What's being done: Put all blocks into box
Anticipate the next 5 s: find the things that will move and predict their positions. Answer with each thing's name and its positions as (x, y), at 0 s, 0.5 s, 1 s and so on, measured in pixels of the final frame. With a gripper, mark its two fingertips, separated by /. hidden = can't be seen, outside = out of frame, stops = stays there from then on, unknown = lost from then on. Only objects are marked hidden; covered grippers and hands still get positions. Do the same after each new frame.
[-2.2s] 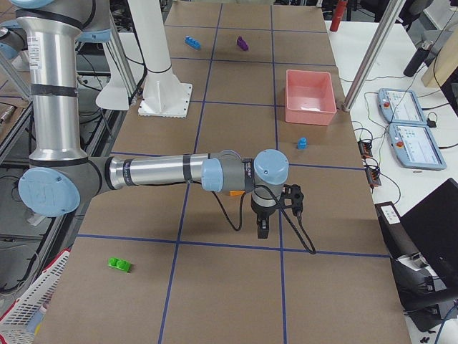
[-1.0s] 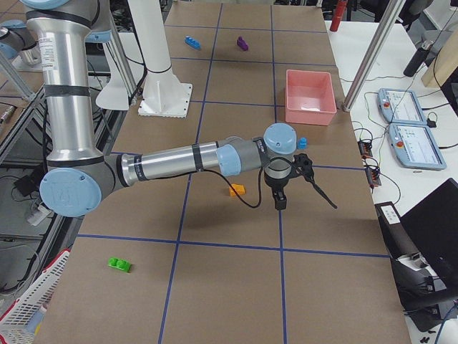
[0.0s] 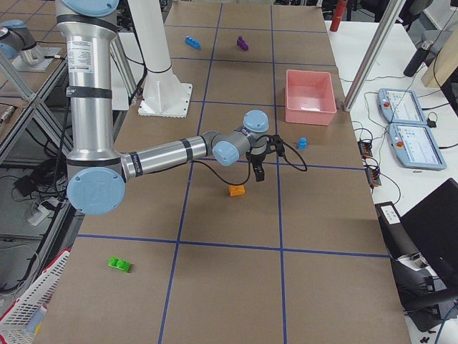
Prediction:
orange block: (237, 190) (237, 190) (237, 190) (240, 188) (244, 185) (248, 183) (258, 164) (268, 144) (276, 124) (282, 112) (290, 100)
robot's left gripper: outside outside outside/(261, 0) outside outside outside/(261, 0) (261, 10)/(256, 14) (250, 27)/(243, 30) (246, 36)/(237, 40) (244, 39)/(235, 43) (242, 42)/(233, 45)
robot's right gripper: (252, 163)/(258, 181) (243, 171)/(249, 188) (238, 176)/(244, 193) (232, 182)/(237, 199) (230, 190)/(232, 197) (238, 183)/(239, 190) (249, 167)/(251, 174) (262, 144)/(265, 150) (270, 124)/(273, 131) (272, 114)/(276, 121) (278, 101)/(282, 107)

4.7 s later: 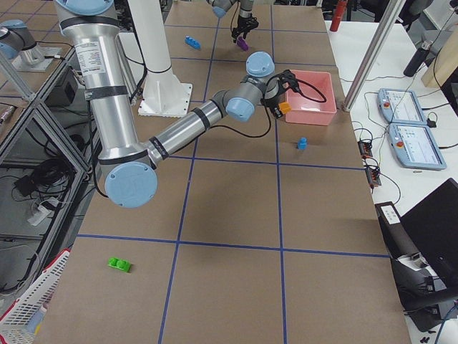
orange block: (283, 108) (297, 91) (311, 74) (316, 74) (321, 74) (320, 92) (319, 105) (319, 105) hidden hidden hidden
purple block: (243, 44) (242, 45) (242, 46) (245, 41) (248, 36) (259, 34) (270, 32) (284, 37) (299, 55) (308, 65) (315, 71)
robot's left gripper: (242, 41)/(233, 44) (242, 42)/(233, 46) (239, 45)/(236, 46) (239, 44)/(236, 45) (245, 37)/(242, 38) (254, 36)/(251, 37) (267, 34)/(266, 34) (285, 37)/(286, 38) (299, 60)/(300, 61) (309, 74)/(311, 76) (313, 78)/(315, 80)
robot's right gripper: (275, 110)/(278, 116) (285, 92)/(289, 98) (302, 79)/(306, 85) (308, 73)/(312, 78) (313, 77)/(317, 81) (311, 77)/(319, 88) (310, 73)/(317, 85) (314, 90)/(320, 103) (311, 111)/(319, 124) (307, 122)/(315, 135) (302, 130)/(310, 143)

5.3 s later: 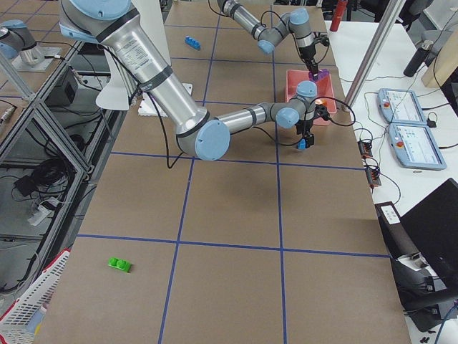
purple block: (319, 75) hidden hidden hidden hidden (311, 90) stops
small blue block: (302, 143) (303, 142) (304, 141) (307, 137) (318, 116) (323, 94) (319, 90) (315, 91) (311, 97) (308, 104) (307, 105)
robot's left gripper: (313, 78)/(315, 81) (313, 78)/(315, 80) (313, 73)/(318, 78) (311, 60)/(317, 64) (286, 39)/(291, 42) (258, 30)/(258, 36) (235, 35)/(232, 42) (222, 31)/(215, 38) (210, 30)/(202, 35) (198, 35)/(190, 40) (196, 35)/(188, 41)
robot's right gripper: (299, 134)/(307, 147) (298, 137)/(306, 149) (299, 139)/(305, 147) (307, 133)/(310, 138) (317, 115)/(320, 121) (323, 91)/(325, 97) (318, 85)/(320, 90) (313, 84)/(315, 89) (312, 79)/(314, 87) (313, 66)/(316, 78) (310, 59)/(312, 73)

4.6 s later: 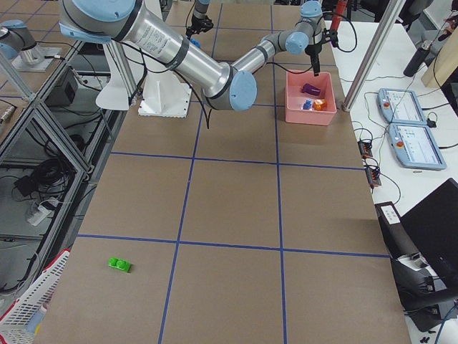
long blue block: (192, 43) (192, 43) (192, 43) (192, 43) (191, 44) (192, 41) (195, 36) (214, 33) (230, 32) (234, 32) (237, 32)
robot's left gripper: (197, 35)/(188, 41) (196, 35)/(188, 41) (195, 36)/(187, 42) (194, 40)/(185, 46) (189, 44)/(185, 46) (187, 40)/(184, 42) (196, 38)/(194, 40) (217, 36)/(215, 37) (228, 35)/(226, 36) (232, 36)/(231, 37) (236, 37)/(235, 37)
robot's right gripper: (313, 63)/(316, 76) (309, 60)/(311, 74) (304, 76)/(307, 91) (294, 91)/(299, 105) (288, 103)/(293, 119) (280, 118)/(285, 134) (260, 146)/(265, 162) (233, 178)/(237, 196) (204, 207)/(207, 228) (177, 238)/(176, 261) (152, 247)/(148, 272)

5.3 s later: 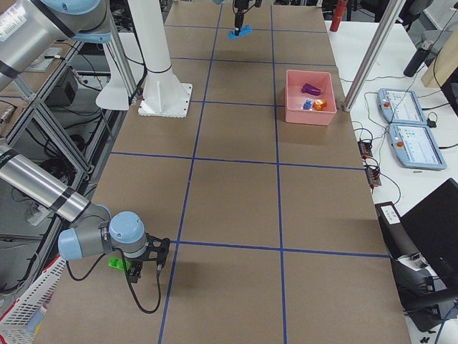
long blue block: (240, 32) (241, 32) (242, 32) (246, 33) (251, 35) (256, 38) (260, 41) (270, 46) (280, 51) (289, 65) (298, 84)
robot's left gripper: (237, 36)/(236, 37) (237, 36)/(236, 37) (239, 36)/(237, 36) (240, 35)/(239, 36) (249, 40)/(248, 40) (253, 41)/(252, 42) (258, 44)/(257, 46) (263, 48)/(262, 49) (275, 55)/(274, 56) (292, 65)/(292, 66) (307, 77)/(308, 79)
robot's right gripper: (147, 251)/(139, 276) (146, 251)/(136, 275) (140, 247)/(132, 271) (132, 253)/(123, 278) (131, 255)/(123, 279) (133, 253)/(126, 277) (128, 253)/(120, 277) (124, 258)/(120, 269) (114, 260)/(111, 269) (100, 255)/(97, 264) (98, 246)/(95, 256)

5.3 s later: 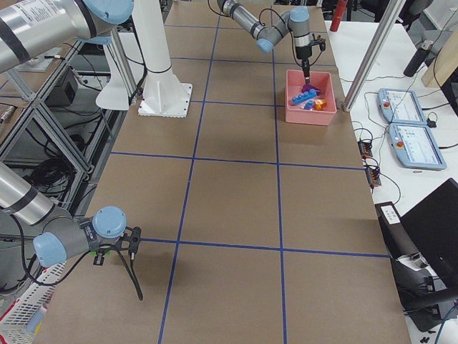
green block: (99, 252) (121, 258) (143, 264) (201, 272) (260, 243) (318, 183) (343, 123) (330, 87) (317, 68) hidden hidden
robot's left gripper: (307, 80)/(307, 84) (306, 78)/(306, 84) (304, 78)/(306, 84) (302, 78)/(305, 83) (298, 78)/(300, 82) (295, 70)/(297, 74) (304, 46)/(308, 49) (308, 20)/(313, 21) (305, 11)/(310, 13) (301, 9)/(304, 13) (291, 5)/(292, 11)
robot's right gripper: (103, 244)/(101, 254) (118, 253)/(116, 263) (146, 261)/(144, 270) (202, 273)/(200, 282) (272, 257)/(274, 265) (336, 192)/(340, 198) (346, 116)/(349, 121) (329, 73)/(331, 78) (317, 66)/(320, 72) (315, 60)/(320, 72) (307, 70)/(313, 81)

